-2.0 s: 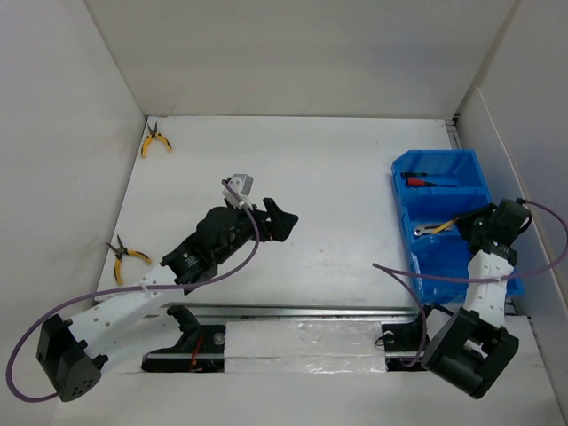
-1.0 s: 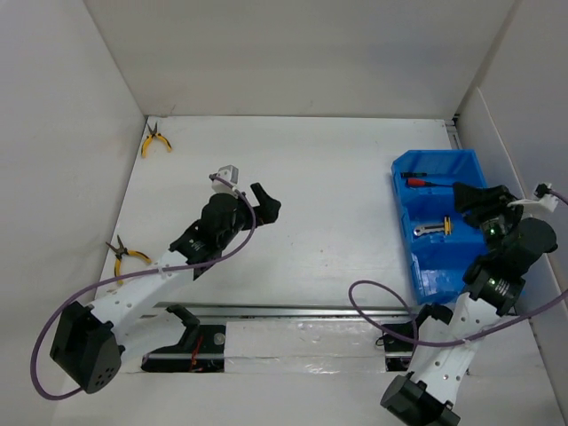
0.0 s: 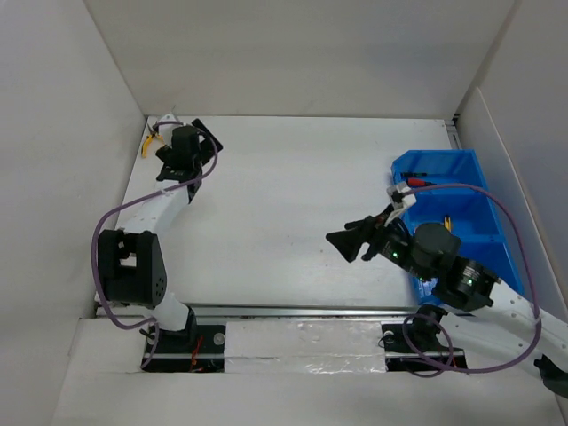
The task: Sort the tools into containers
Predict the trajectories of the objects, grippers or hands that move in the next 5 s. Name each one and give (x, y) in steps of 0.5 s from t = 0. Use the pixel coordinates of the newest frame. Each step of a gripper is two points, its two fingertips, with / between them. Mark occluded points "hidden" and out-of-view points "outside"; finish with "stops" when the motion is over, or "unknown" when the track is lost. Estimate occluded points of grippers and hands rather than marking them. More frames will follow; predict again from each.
robot's left gripper: (188, 159)/(212, 141) (177, 145)/(200, 130) (170, 148)/(186, 137) (165, 149)/(180, 138) (160, 145)/(173, 136) (163, 144)/(173, 137) (165, 144)/(173, 139) (164, 144)/(171, 139) (163, 146)/(171, 140) (164, 149)/(171, 144) (169, 146)/(170, 145)
robot's right gripper: (325, 233)/(342, 225) (331, 250)/(344, 239) (340, 251)/(351, 239) (330, 251)/(344, 240) (335, 247)/(349, 237) (339, 247)/(352, 237) (340, 245)/(354, 235) (341, 245)/(355, 235) (337, 245)/(352, 236) (340, 245)/(354, 235) (344, 246)/(357, 235)

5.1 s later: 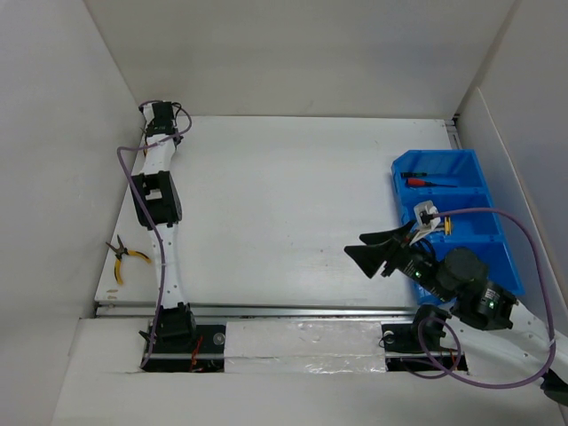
yellow-handled pliers: (155, 140) (188, 141) (236, 160) (266, 179) (291, 192) (309, 198) (312, 197) (319, 198) (350, 201) (418, 222) (431, 249)
robot's left gripper: (170, 146)/(171, 145) (201, 146)/(202, 145) (238, 166)/(240, 165) (266, 192)/(268, 192) (294, 217)/(296, 218) (308, 221)/(310, 222) (311, 222)/(313, 223) (314, 222)/(316, 222) (300, 208)/(330, 217) (273, 215)/(301, 219) (258, 224)/(285, 226)
robot's right gripper: (344, 245)/(358, 235) (351, 239)/(365, 230) (357, 228)/(373, 223) (346, 191)/(366, 194) (322, 187)/(337, 188) (311, 195)/(326, 199) (306, 200)/(322, 206) (303, 196)/(307, 197) (346, 188)/(349, 190) (427, 217)/(430, 223) (443, 245)/(445, 252)

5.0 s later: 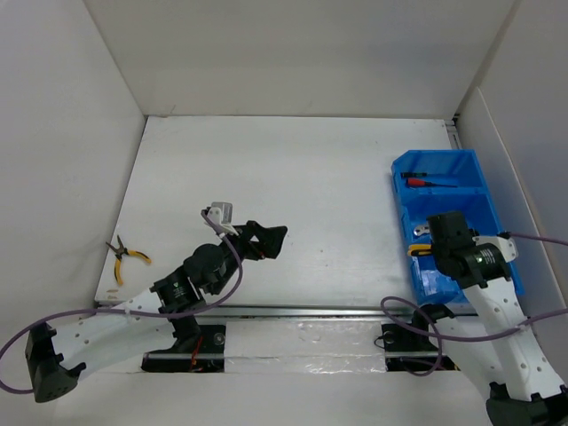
yellow-handled pliers: (431, 249) (442, 254) (454, 256) (456, 266) (452, 274) (450, 276) hidden hidden hidden hidden hidden
robot's left gripper: (258, 224)/(285, 226) (253, 227)/(279, 229) (251, 227)/(278, 228) (251, 228)/(277, 229) (250, 227)/(276, 228) (225, 205)/(252, 191) (152, 213)/(168, 185) (138, 252)/(146, 223) (139, 260)/(146, 233) (138, 263)/(143, 239) (135, 251)/(137, 242)
robot's right gripper: (443, 245)/(445, 252) (456, 247)/(458, 254) (474, 257)/(475, 263) (474, 257)/(475, 264) (479, 232)/(483, 248) (413, 181)/(425, 189) (327, 206)/(344, 204) (331, 212)/(344, 208) (335, 210)/(347, 206) (336, 209)/(348, 206) (339, 207)/(352, 204)

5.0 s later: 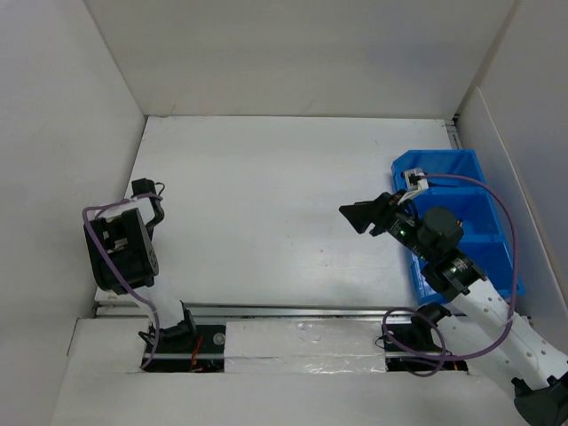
yellow-handled pliers: hidden hidden (169, 231) hidden (309, 202) (318, 213) (322, 214) (348, 210) (407, 200) (453, 243) (455, 259)
robot's left gripper: (135, 251)/(137, 242) (135, 246)/(136, 244) (175, 227)/(177, 224) (267, 204)/(271, 203) (307, 217)/(311, 217) (315, 225)/(319, 226) (319, 226)/(322, 227) (310, 223)/(337, 230) (280, 220)/(314, 223) (267, 229)/(300, 230) (256, 228)/(288, 227)
robot's right gripper: (339, 207)/(352, 204) (341, 206)/(353, 203) (339, 206)/(351, 204) (336, 204)/(350, 202) (339, 202)/(350, 202) (324, 209)/(335, 208) (317, 205)/(325, 205) (318, 202)/(320, 203) (410, 184)/(412, 186) (470, 234)/(471, 237) (474, 257)/(475, 260)

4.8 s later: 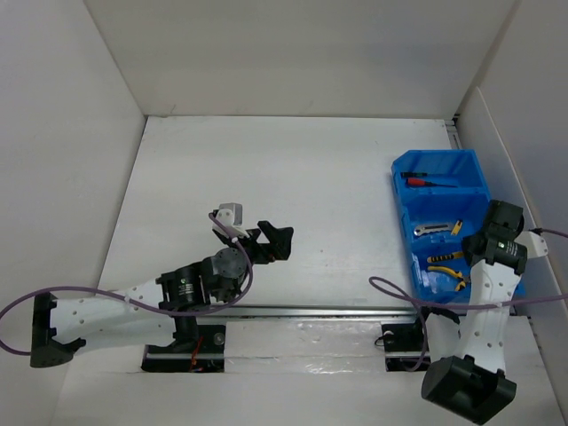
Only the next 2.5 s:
yellow-handled pliers: (453, 256) (457, 263) (454, 269) (453, 272) hidden hidden
robot's left gripper: (259, 228)/(291, 228) (255, 229)/(286, 227) (252, 230)/(283, 227) (260, 226)/(294, 224) (250, 205)/(287, 203) (224, 210)/(258, 208)
robot's right gripper: (471, 251)/(472, 254) (478, 264)/(479, 267) (487, 250)/(489, 267) (428, 185)/(450, 202) (339, 226)/(366, 221) (357, 230)/(379, 219)

